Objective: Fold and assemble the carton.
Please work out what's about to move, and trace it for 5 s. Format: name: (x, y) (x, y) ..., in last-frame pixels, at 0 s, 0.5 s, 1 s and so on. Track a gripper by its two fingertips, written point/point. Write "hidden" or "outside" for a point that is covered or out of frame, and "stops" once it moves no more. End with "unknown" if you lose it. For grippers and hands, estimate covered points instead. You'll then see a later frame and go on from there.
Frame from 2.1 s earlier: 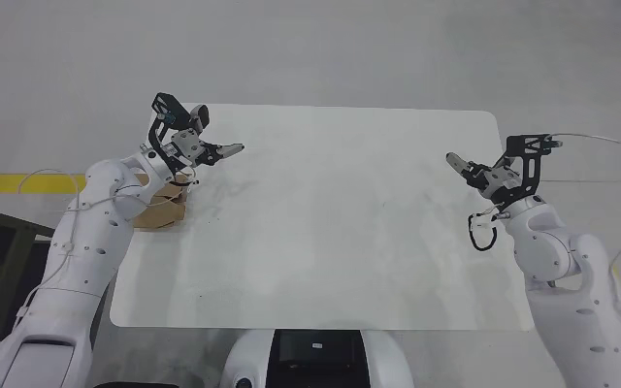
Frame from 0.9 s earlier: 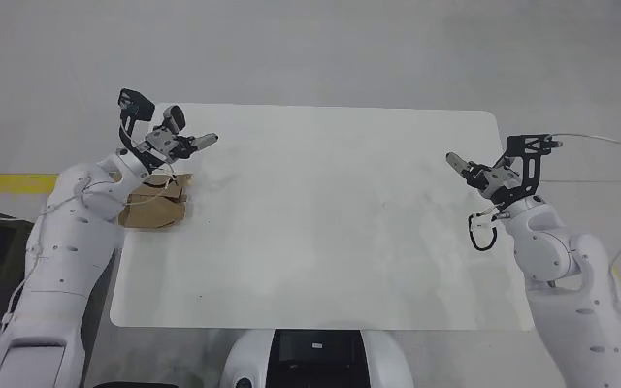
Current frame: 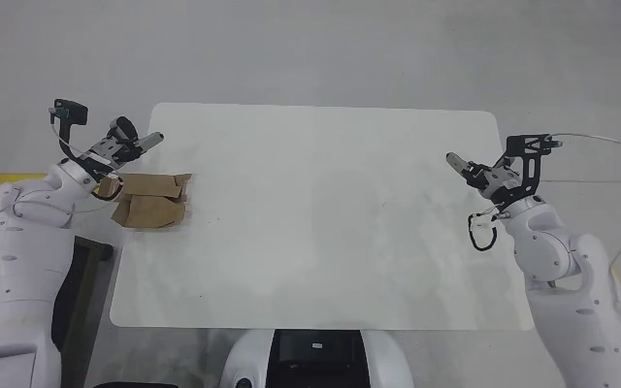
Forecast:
brown cardboard carton: (149, 199) (149, 199) (149, 199) (149, 199) (149, 199) (149, 199) (149, 199) (146, 189) (142, 162) (167, 116) (232, 106)
robot's left gripper: (130, 123)/(162, 136) (127, 125)/(158, 136) (81, 145)/(91, 131) (55, 167)/(56, 139) (75, 189)/(83, 155) (99, 200)/(108, 166) (110, 202)/(117, 167) (118, 179)/(118, 172) (103, 133)/(103, 133) (130, 74)/(130, 74) (207, 57)/(207, 57)

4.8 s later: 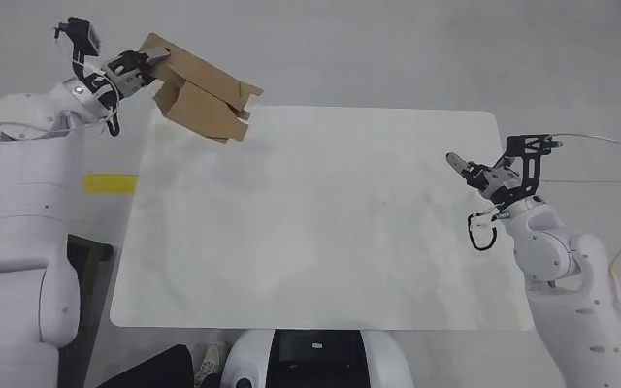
brown cardboard carton: (201, 91) (278, 128) (303, 163) (303, 163) (303, 163) (305, 175) (311, 186) (318, 197) (318, 197) (323, 219) (324, 220)
robot's left gripper: (170, 50)/(170, 49) (256, 82)/(256, 81) (294, 110)/(294, 110) (294, 110)/(294, 109) (294, 110)/(294, 110) (297, 123)/(297, 123) (311, 135)/(311, 135) (321, 145)/(321, 145) (321, 145)/(321, 145) (333, 167)/(333, 167) (335, 168)/(335, 168)
robot's right gripper: (445, 157)/(498, 152) (445, 157)/(498, 152) (445, 157)/(498, 152) (445, 157)/(498, 152) (445, 157)/(497, 153) (415, 165)/(453, 159) (371, 180)/(392, 167) (356, 192)/(360, 180) (356, 193)/(359, 181) (345, 203)/(343, 198) (335, 205)/(333, 202)

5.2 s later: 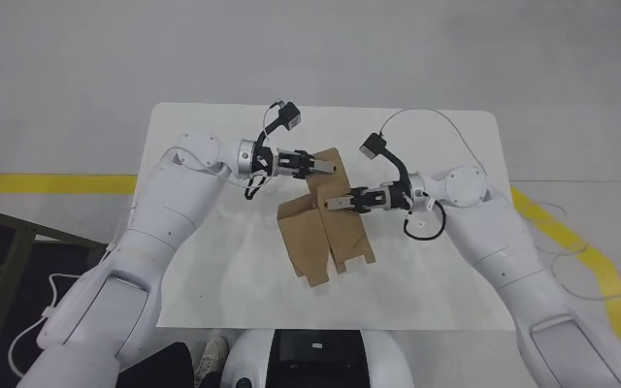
brown cardboard carton: (324, 220) (322, 219) (329, 189) (343, 165) (346, 159) (359, 138) (366, 131) (361, 135) (352, 140) stops
robot's left gripper: (337, 169)/(337, 169) (332, 166)/(334, 163) (305, 146)/(305, 120) (306, 145)/(306, 117) (306, 145)/(306, 117) (308, 144)/(305, 111) (312, 144)/(305, 108) (312, 142)/(304, 107) (308, 139)/(299, 106) (308, 145)/(305, 112) (314, 143)/(315, 124)
robot's right gripper: (327, 205)/(326, 204) (322, 205)/(322, 205) (332, 176)/(332, 176) (352, 153)/(352, 153) (352, 151)/(352, 151) (379, 122)/(379, 122) (378, 126)/(378, 126) (371, 129)/(371, 129) (361, 133)/(361, 133) stops

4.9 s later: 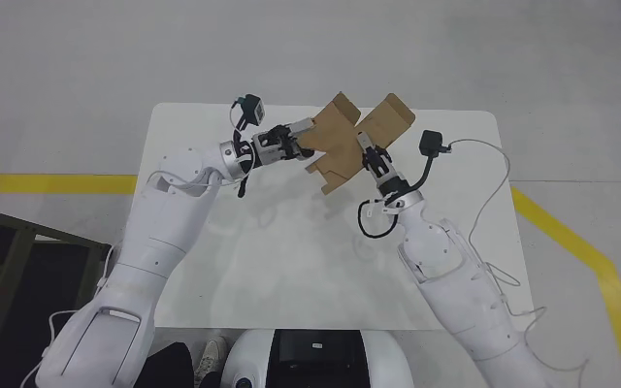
brown cardboard carton: (350, 140) (351, 140) (351, 138) (350, 135) (343, 156) (333, 186) (325, 212) (321, 214) stops
robot's left gripper: (312, 145)/(312, 120) (314, 145)/(316, 129) (314, 144)/(315, 142) (314, 139)/(314, 139) (314, 148)/(314, 148) (312, 182)/(312, 182) (310, 206)/(310, 206) (309, 208)/(309, 208) (302, 211)/(302, 211) stops
robot's right gripper: (360, 133)/(360, 133) (359, 133)/(359, 133) (361, 131)/(361, 131) (363, 128)/(370, 133) (380, 126)/(393, 143) (374, 149)/(358, 164) (369, 158)/(351, 170) (367, 161)/(347, 175) (367, 191)/(344, 208) (353, 198)/(334, 213) (352, 195)/(329, 209)

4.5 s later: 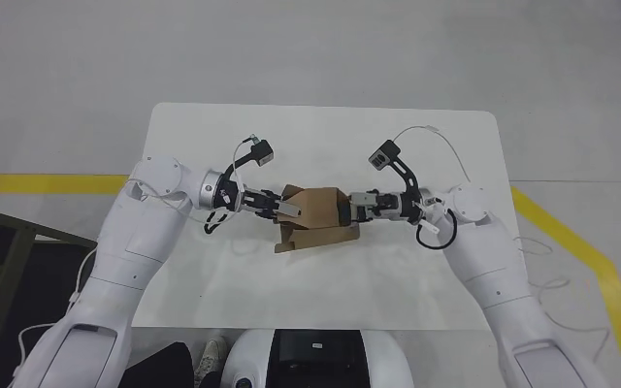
brown cardboard carton: (317, 217) (321, 216) (325, 215) stops
robot's left gripper: (302, 213)/(302, 213) (301, 213)/(301, 213) (300, 213)/(301, 213) (301, 213)/(301, 213) (302, 213)/(302, 213) (302, 214)/(303, 214) (301, 213)/(301, 213) (299, 213)/(301, 212) (298, 211)/(288, 207) (318, 217)/(310, 212) (321, 216)/(319, 213)
robot's right gripper: (353, 198)/(334, 213) (352, 195)/(329, 209) (352, 191)/(326, 207) (368, 187)/(333, 205) (349, 195)/(326, 209) (335, 198)/(325, 206) (326, 204)/(325, 205) (326, 205)/(325, 205) (325, 202)/(325, 202) (323, 204)/(323, 204) (319, 207)/(319, 207)

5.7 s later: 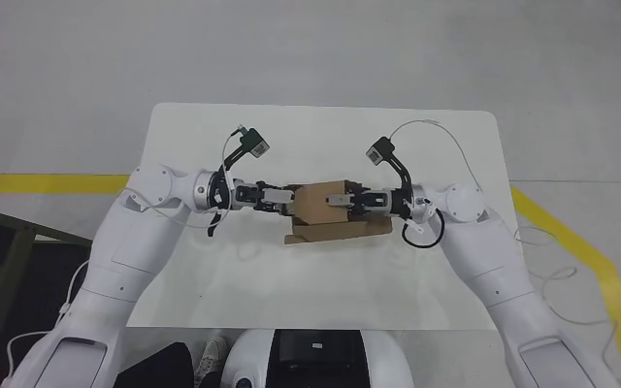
brown cardboard carton: (331, 211) (321, 227) (314, 235) (319, 218) (324, 200) (327, 187) (331, 178) (327, 173) (322, 171) (323, 172) (329, 174)
robot's left gripper: (300, 202)/(291, 197) (293, 197)/(285, 190) (297, 201)/(291, 194) (289, 189)/(289, 184) (292, 195)/(292, 192) (297, 199)/(296, 198) (303, 206)/(302, 206) (309, 208)/(309, 208) (305, 204)/(305, 203) (304, 204)/(303, 204) (294, 197)/(292, 196)
robot's right gripper: (326, 200)/(326, 200) (318, 218)/(318, 218) (307, 223)/(307, 223) (315, 206)/(315, 206) (321, 187)/(321, 187) (325, 173)/(325, 173) (330, 164)/(330, 164) (326, 164)/(326, 164) (319, 172)/(319, 172) (317, 174)/(317, 174) (337, 162)/(337, 163)

